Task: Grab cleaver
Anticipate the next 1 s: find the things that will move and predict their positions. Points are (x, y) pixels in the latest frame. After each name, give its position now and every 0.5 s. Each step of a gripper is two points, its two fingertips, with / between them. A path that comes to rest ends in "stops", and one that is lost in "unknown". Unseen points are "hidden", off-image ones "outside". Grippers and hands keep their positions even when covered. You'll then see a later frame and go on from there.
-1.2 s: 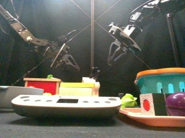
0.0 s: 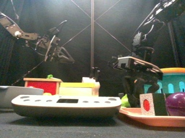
robot's right gripper: (129, 101)/(142, 104) (131, 105)/(141, 105) (130, 91)/(138, 91)

